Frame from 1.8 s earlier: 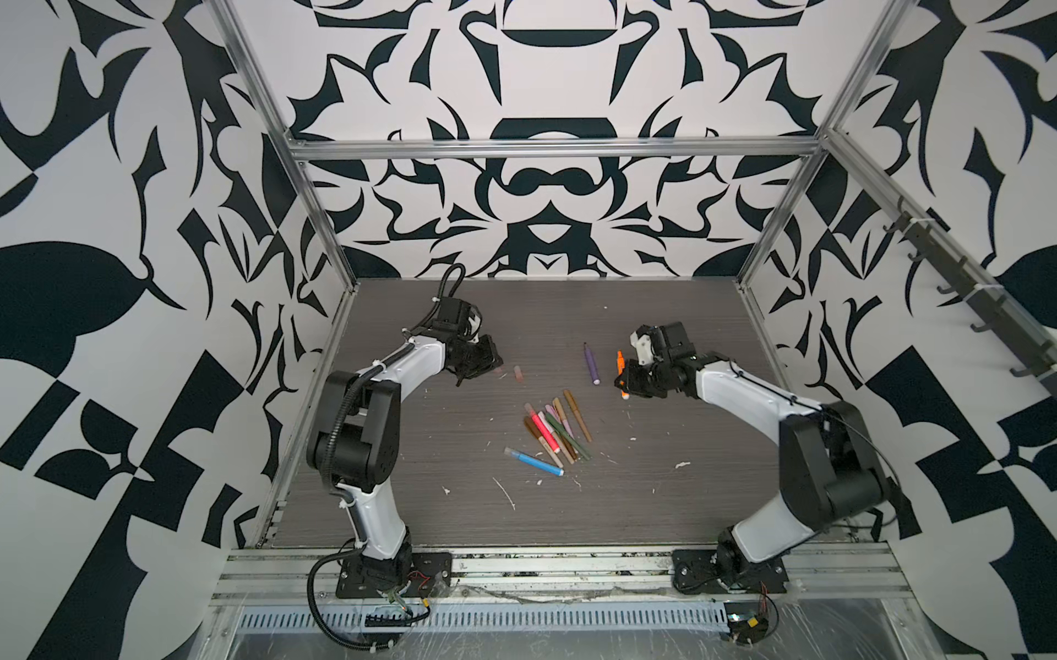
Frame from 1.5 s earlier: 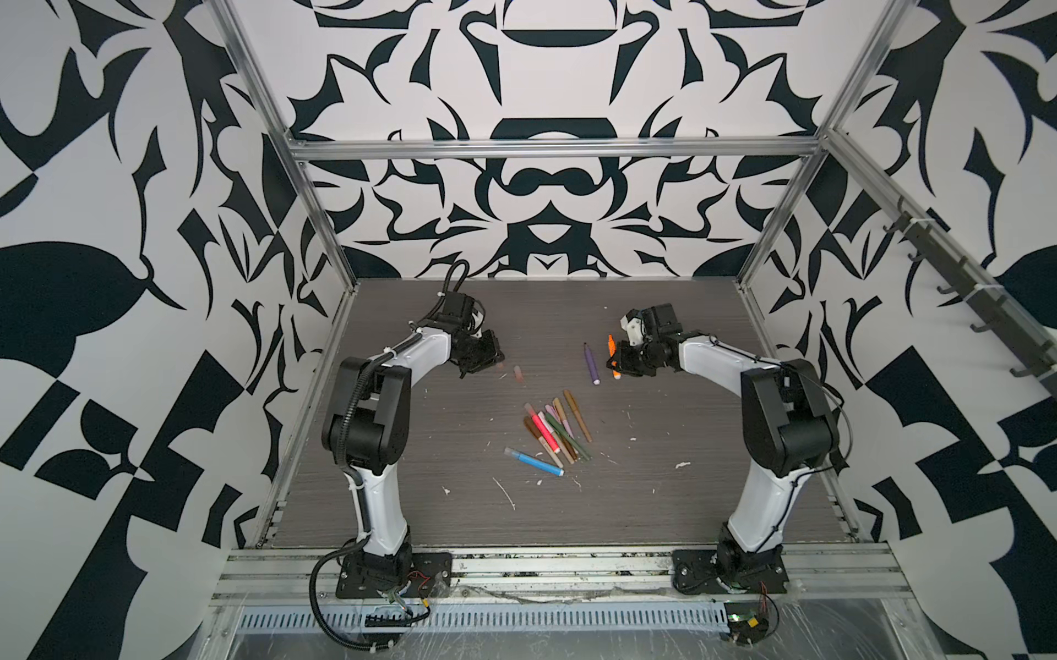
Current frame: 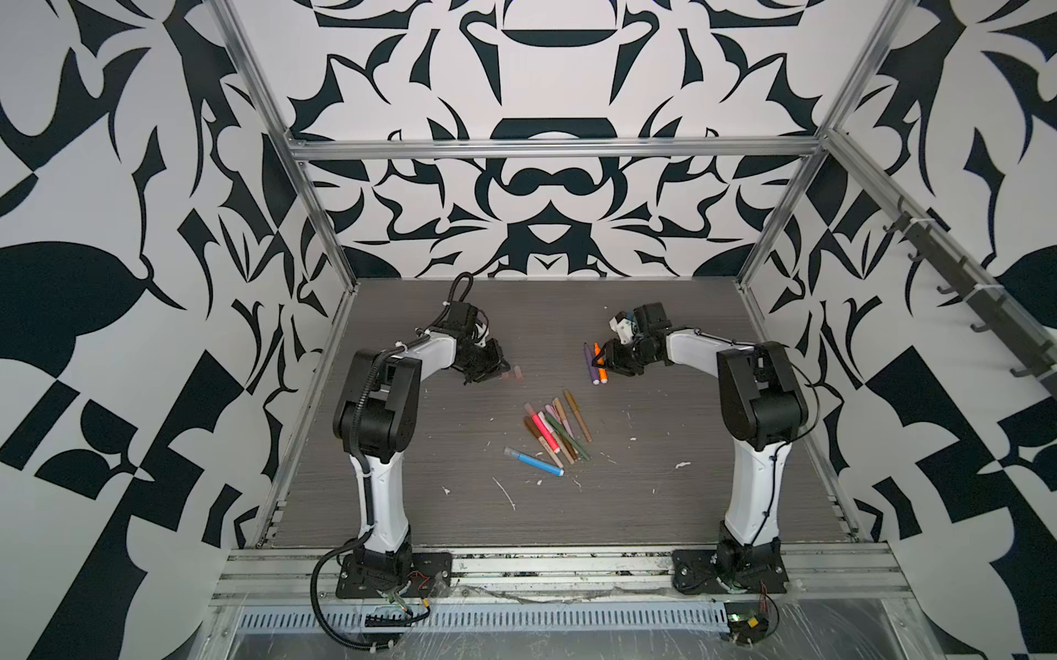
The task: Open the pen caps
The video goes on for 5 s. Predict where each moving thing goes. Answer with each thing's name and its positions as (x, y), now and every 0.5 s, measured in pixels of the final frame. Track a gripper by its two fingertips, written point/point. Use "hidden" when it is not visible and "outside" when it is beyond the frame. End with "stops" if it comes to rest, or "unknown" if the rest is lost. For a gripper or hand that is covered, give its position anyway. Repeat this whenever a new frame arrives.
robot's left gripper: (504, 370)/(509, 367) (507, 373)/(511, 370) (507, 376)/(512, 373) (507, 375)/(515, 370) (505, 380)/(513, 374) (499, 387)/(507, 381) (497, 388)/(504, 382) (488, 401)/(496, 395) (471, 406)/(481, 399) stops
robot's right gripper: (593, 363)/(604, 367) (589, 361)/(602, 367) (594, 359)/(611, 366) (593, 361)/(608, 369) (590, 362)/(604, 370) (586, 358)/(600, 366) (586, 357)/(600, 365) (604, 392)/(620, 396) (544, 484)/(557, 472) stops

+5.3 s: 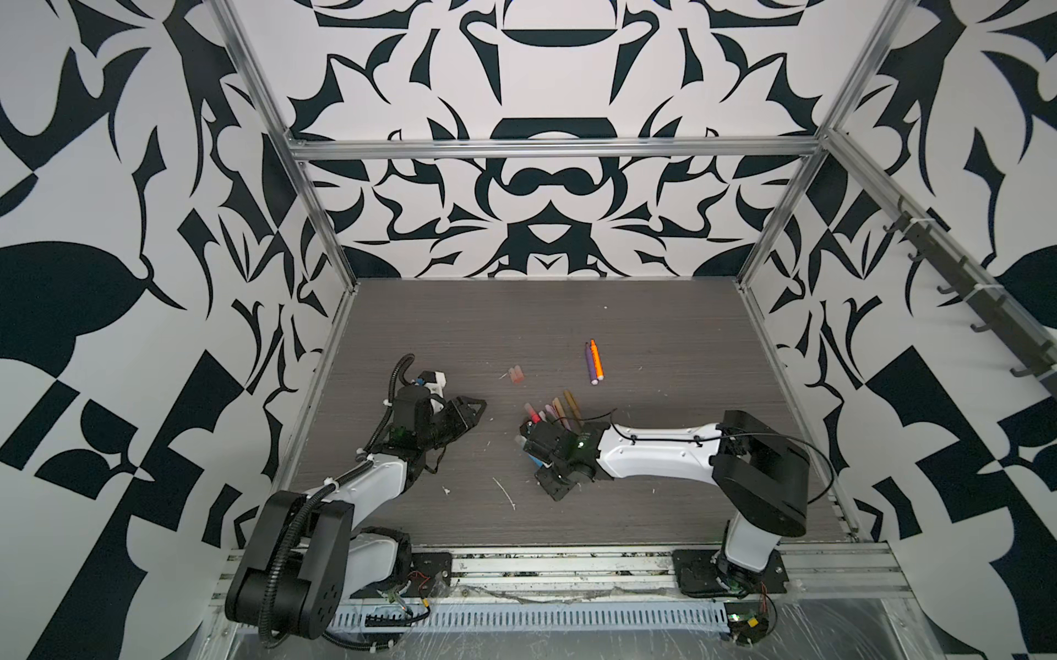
blue highlighter: (538, 462) (538, 458) (537, 453) (535, 447) (536, 431) (597, 397) (603, 371) (605, 355) stops
translucent blue cap: (520, 442) (521, 436) (522, 431) (521, 424) (508, 405) (485, 370) (490, 375) (495, 378) stops
robot's left gripper: (475, 411)/(485, 403) (509, 427)/(520, 417) (523, 424)/(527, 420) (528, 422)/(531, 419) (502, 383)/(505, 380) (483, 375)/(487, 371) (491, 378)/(495, 375) (495, 376)/(499, 373) stops
robot's right gripper: (551, 479)/(555, 475) (545, 477)/(549, 473) (545, 472)/(549, 468) (539, 468)/(548, 461) (533, 451)/(537, 449) (600, 400)/(604, 401) (607, 370)/(611, 372) (600, 362)/(604, 363) (596, 360)/(606, 364) stops

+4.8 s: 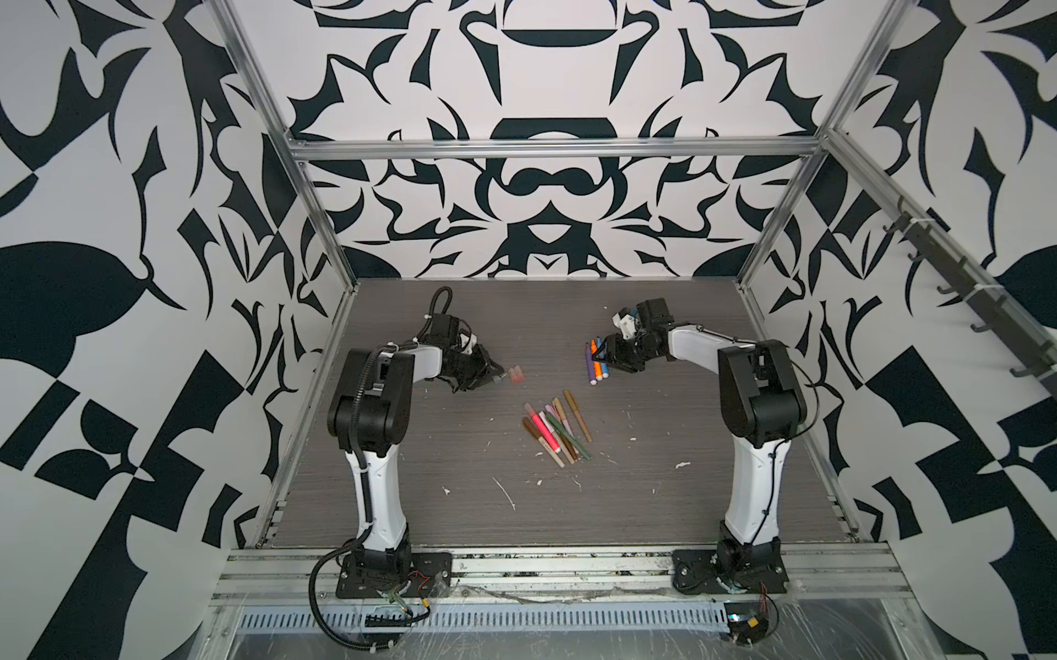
robot's left gripper: (501, 375)/(504, 371) (502, 374)/(506, 370) (503, 375)/(508, 369) (503, 375)/(511, 367) (499, 389)/(506, 382) (489, 391)/(497, 385) (489, 389)/(497, 382) (490, 390)/(497, 383) (490, 390)/(498, 383) (490, 390)/(498, 384) (508, 397)/(516, 389)
robot's right gripper: (591, 358)/(605, 363) (590, 355)/(606, 362) (601, 355)/(618, 362) (603, 359)/(621, 366) (577, 395)/(593, 395) (550, 452)/(560, 447) (548, 446)/(558, 441) (546, 443)/(554, 439) (547, 444)/(554, 440) (548, 444)/(553, 442) (547, 430)/(552, 428)

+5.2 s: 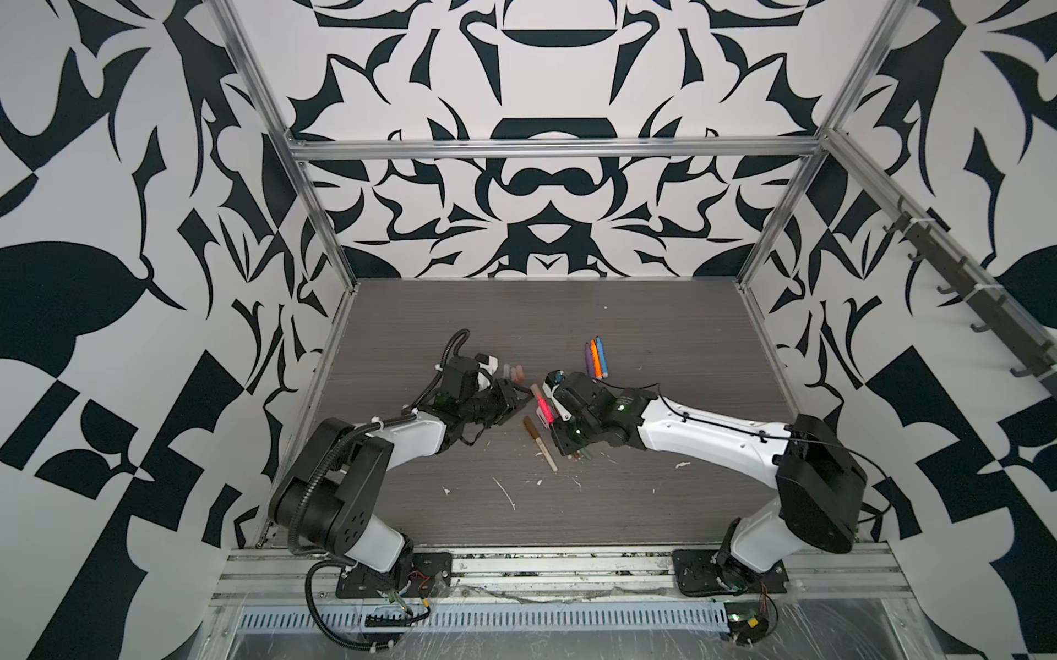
pink highlighter: (547, 411) (551, 415) (554, 418) (556, 418) (565, 424) (601, 424) (628, 421) (628, 425) (628, 425) (628, 406) (620, 362)
translucent pink cap: (535, 389) (540, 393) (543, 395) (544, 395) (529, 365) (508, 355) (503, 371) stops
robot's left gripper: (525, 402)/(533, 393) (532, 395)/(540, 386) (546, 396)/(549, 393) (548, 395)/(551, 392) (544, 394)/(547, 391) (499, 343)/(503, 341) (498, 378)/(502, 375) (496, 376)/(506, 370) (498, 376)/(508, 370) (496, 378)/(506, 371) (483, 392)/(491, 385)
robot's right gripper: (553, 436)/(559, 434) (559, 440)/(564, 438) (558, 439)/(563, 437) (553, 434)/(566, 428) (554, 433)/(558, 432) (610, 441)/(614, 441) (624, 436)/(629, 436) (624, 438)/(628, 438) (623, 440)/(628, 440) (624, 414)/(628, 415) (614, 368)/(618, 369)

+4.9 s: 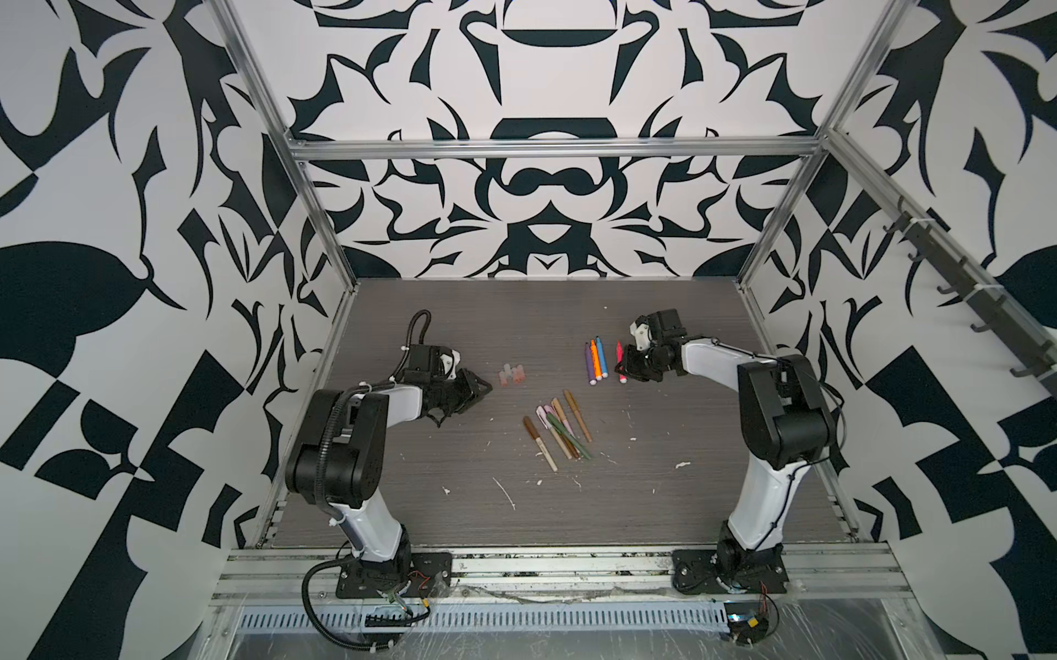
robot's right gripper: (616, 369)/(619, 371) (609, 365)/(615, 367) (603, 362)/(613, 366) (596, 357)/(609, 364) (617, 374)/(632, 380) (567, 443)/(579, 441) (560, 436)/(572, 435) (568, 426)/(580, 425) (572, 431)/(584, 428) (576, 434)/(587, 431) (587, 436)/(590, 435)

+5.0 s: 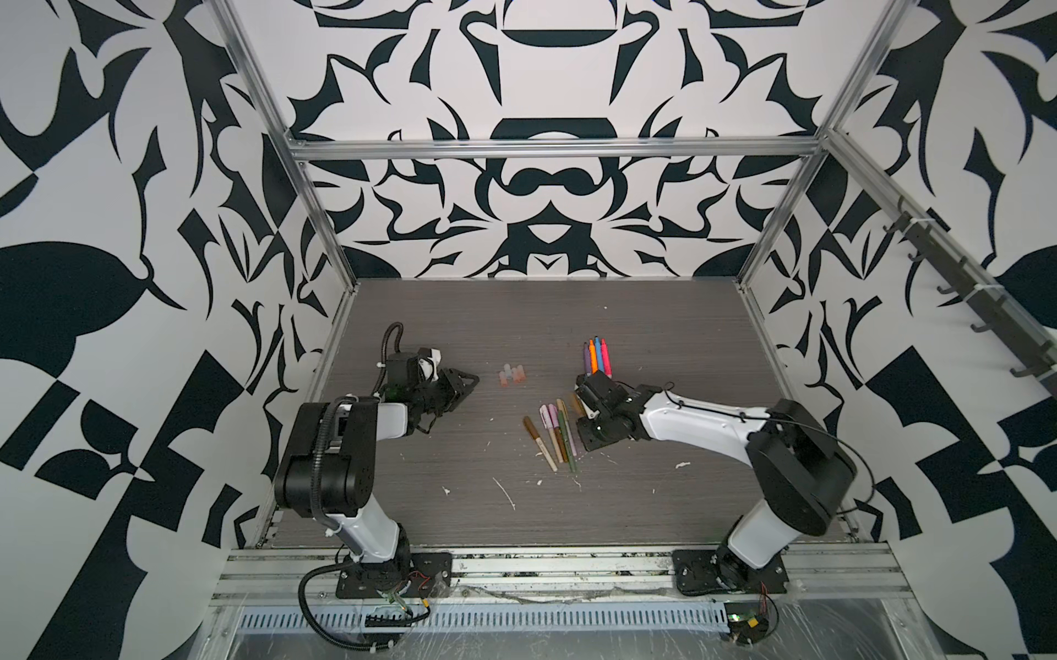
ochre pen: (585, 417) (591, 436) (591, 452) (585, 446) (579, 440) (573, 439) (570, 439) (568, 434) (609, 447) (636, 441) (636, 441)
ochre pen cap: (578, 401) (583, 416) (585, 432) (578, 425) (571, 419) (565, 416) (561, 416) (560, 409) (504, 368) (489, 383) (494, 383)
robot's left gripper: (472, 386)/(478, 378) (533, 412)/(544, 406) (560, 435)/(573, 429) (560, 413)/(578, 409) (551, 404)/(568, 399) (559, 410)/(567, 407) (566, 409)/(570, 408) (560, 402)/(563, 400) (500, 362)/(504, 360) (487, 380)/(491, 378) (492, 378)/(496, 376)
robot's right gripper: (587, 436)/(590, 435) (596, 457)/(599, 456) (596, 476)/(599, 475) (588, 472)/(591, 472) (582, 459)/(585, 459) (575, 447)/(578, 447) (566, 444)/(580, 441) (562, 437)/(564, 437) (604, 451)/(607, 451) (631, 446)/(634, 445) (632, 446)/(635, 445)

